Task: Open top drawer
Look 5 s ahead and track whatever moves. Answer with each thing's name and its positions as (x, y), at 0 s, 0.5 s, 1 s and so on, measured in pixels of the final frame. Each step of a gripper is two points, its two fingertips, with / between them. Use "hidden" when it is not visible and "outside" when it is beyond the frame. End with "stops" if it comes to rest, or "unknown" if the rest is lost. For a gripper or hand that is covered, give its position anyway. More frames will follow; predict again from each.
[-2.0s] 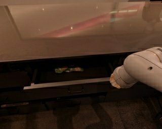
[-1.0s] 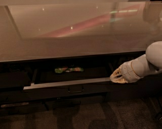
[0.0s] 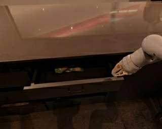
dark drawer with metal handle: (73, 77) (73, 77) (73, 77) (73, 77) (73, 77) (74, 81) (75, 88) (75, 88) (75, 88) stops
green chip bag: (69, 68) (69, 68) (69, 68) (69, 68) (69, 68) (69, 71) (69, 77) stops
robot gripper: (112, 73)/(113, 75) (111, 74)/(112, 76) (108, 75)/(110, 77) (108, 75)/(110, 77) (108, 75)/(110, 77) (106, 69)/(112, 80) (104, 63)/(116, 88) (104, 63)/(116, 88) (103, 66)/(116, 90) (103, 69)/(115, 92) (102, 73)/(114, 94)

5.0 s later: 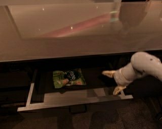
dark drawer with metal handle: (75, 89) (75, 93) (75, 94) (76, 95) (76, 96) (76, 97) (76, 98) (76, 99) (76, 99) (76, 101) (77, 111)
green chip bag: (69, 79) (69, 83) (70, 85) (70, 85) (70, 86) (70, 87) (70, 88) (70, 89) (70, 90) (70, 92) (70, 104)
robot gripper: (102, 73)/(114, 94) (101, 75)/(116, 100) (102, 77)/(117, 103) (102, 78)/(118, 104) (102, 79)/(118, 105) (102, 80)/(119, 107) (102, 82)/(119, 108) (103, 83)/(120, 110) (103, 84)/(120, 110) (103, 86)/(121, 113) (102, 94)/(122, 124)

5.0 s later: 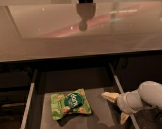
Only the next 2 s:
robot gripper: (102, 94)/(122, 124) (102, 93)/(123, 124) (103, 91)/(124, 124) (104, 90)/(126, 125) (105, 89)/(125, 123)

